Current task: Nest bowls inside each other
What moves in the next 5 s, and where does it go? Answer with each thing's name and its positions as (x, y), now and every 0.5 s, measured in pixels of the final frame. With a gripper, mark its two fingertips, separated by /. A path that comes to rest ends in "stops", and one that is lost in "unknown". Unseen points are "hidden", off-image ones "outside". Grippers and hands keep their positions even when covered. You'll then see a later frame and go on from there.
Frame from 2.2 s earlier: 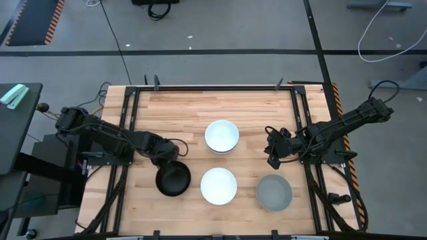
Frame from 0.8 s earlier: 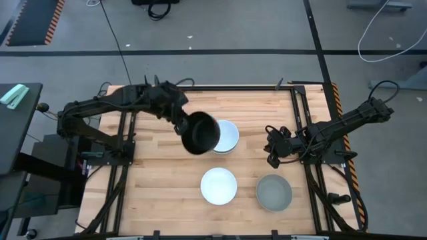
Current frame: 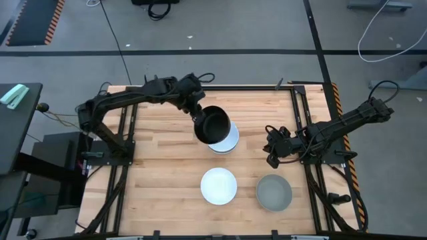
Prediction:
black bowl: (212, 125) (218, 125) (219, 125) (217, 126) (214, 126) (210, 128) (204, 132) (204, 135) (205, 139) stops
deep white bowl: (222, 137) (222, 137) (222, 137) (222, 137) (222, 137) (215, 139) (206, 141) stops
robot's left gripper: (203, 113)/(203, 113) (210, 114)/(210, 114) (211, 113)/(211, 113) (209, 115)/(209, 115) (205, 116)/(205, 116) (203, 116)/(203, 116) (193, 122)/(193, 122) (193, 124)/(193, 124) (194, 129)/(194, 129) (201, 122)/(203, 124) (201, 109)/(203, 111)
robot's right gripper: (263, 150)/(265, 147) (262, 143)/(263, 142) (255, 135)/(255, 135) (252, 132)/(252, 132) (245, 134)/(245, 134) (228, 134)/(228, 134) (228, 135)/(228, 135) (231, 137)/(231, 137) (232, 139)/(232, 139) (232, 139)/(232, 139) (228, 140)/(228, 140)

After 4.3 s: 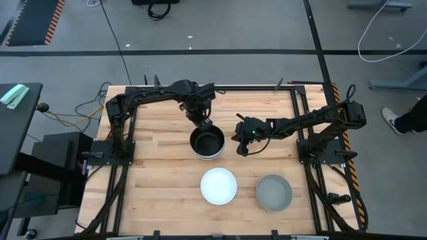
robot's left gripper: (199, 125)/(201, 127) (202, 117)/(204, 119) (204, 100)/(206, 102) (202, 99)/(204, 101) (201, 111)/(203, 112) (201, 124)/(202, 126) (194, 131)/(195, 132) (194, 127)/(195, 128) (188, 121)/(188, 122) (181, 134)/(182, 136) (180, 151)/(181, 152)
robot's right gripper: (232, 139)/(232, 139) (231, 137)/(231, 137) (224, 143)/(224, 143) (215, 147)/(215, 147) (216, 142)/(216, 142) (224, 143)/(224, 143) (225, 145)/(225, 145) (226, 145)/(226, 145) (240, 153)/(240, 153) (262, 162)/(262, 161) (272, 169)/(272, 169)

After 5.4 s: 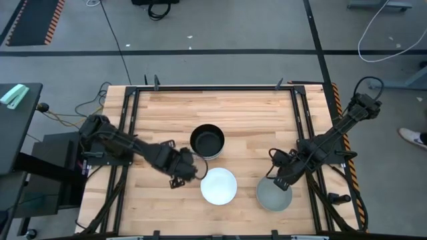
gray bowl: (274, 193) (274, 193) (274, 193) (274, 193) (274, 193) (274, 192) (271, 188) (259, 170) (243, 151) (230, 147) (228, 147)
robot's left gripper: (178, 163)/(178, 164) (177, 167)/(177, 169) (177, 166)/(178, 168) (178, 165)/(178, 166) (179, 164)/(179, 165) (179, 163)/(179, 165) (179, 164)/(179, 165) (180, 162)/(180, 163) (176, 144)/(176, 145) (167, 116)/(167, 116) (172, 109)/(173, 109)
robot's right gripper: (278, 175)/(278, 174) (281, 175)/(283, 172) (282, 178)/(286, 174) (280, 180)/(283, 176) (280, 182)/(283, 178) (281, 180)/(282, 180) (277, 175)/(277, 174) (267, 160)/(267, 160) (248, 132)/(248, 132) (235, 130)/(235, 130) (233, 130)/(233, 130)

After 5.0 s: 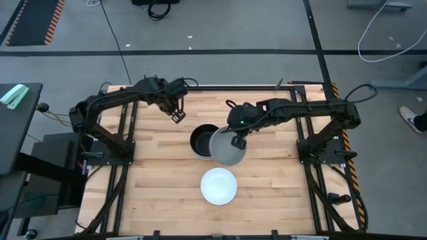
black bowl: (207, 141) (207, 141) (207, 141) (211, 141) (216, 141) (216, 141) (216, 141) (216, 141) (216, 142) (216, 143) hidden
deep white bowl: (207, 143) (207, 143) (207, 143) (211, 143) (216, 143) stops
gray bowl: (228, 147) (225, 143) (222, 139) (223, 139) (222, 138) (218, 138) (218, 138) (218, 138) (217, 140) stops
robot's left gripper: (172, 109)/(173, 109) (171, 123)/(172, 124) (186, 139)/(186, 140) (194, 140)/(195, 141) (198, 135)/(199, 135) (197, 112)/(198, 113) (187, 97)/(187, 97) stops
robot's right gripper: (233, 130)/(233, 130) (226, 126)/(226, 126) (227, 124)/(227, 123) (228, 124)/(228, 124) (227, 122)/(227, 121) (222, 124)/(222, 124) (220, 123)/(220, 123) (224, 123)/(224, 123) (223, 128)/(223, 128) (222, 130)/(222, 130) (221, 131)/(222, 129)

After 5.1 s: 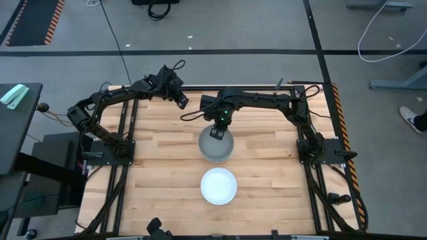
robot's right gripper: (221, 131)/(222, 128) (221, 125)/(223, 122) (221, 139)/(221, 138) (225, 148)/(225, 148) (222, 147)/(222, 146) (223, 148)/(223, 148) (223, 147)/(223, 146) (227, 150)/(228, 150) (233, 178)/(234, 175) (232, 174)/(233, 170) (231, 171)/(232, 168)

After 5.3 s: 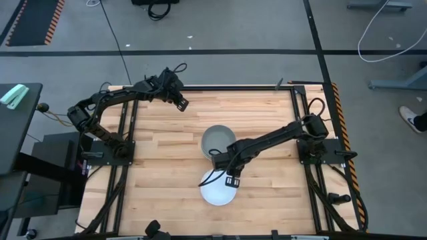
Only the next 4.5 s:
shallow white bowl: (218, 187) (218, 187) (218, 187) (221, 184) (224, 181) stops
robot's right gripper: (233, 173)/(233, 170) (231, 174)/(232, 170) (230, 178)/(230, 174) (232, 177)/(233, 173) (237, 174)/(238, 170) (238, 171)/(239, 167) (237, 165)/(238, 161) (242, 165)/(243, 161) (238, 165)/(239, 162) (237, 173)/(238, 169)

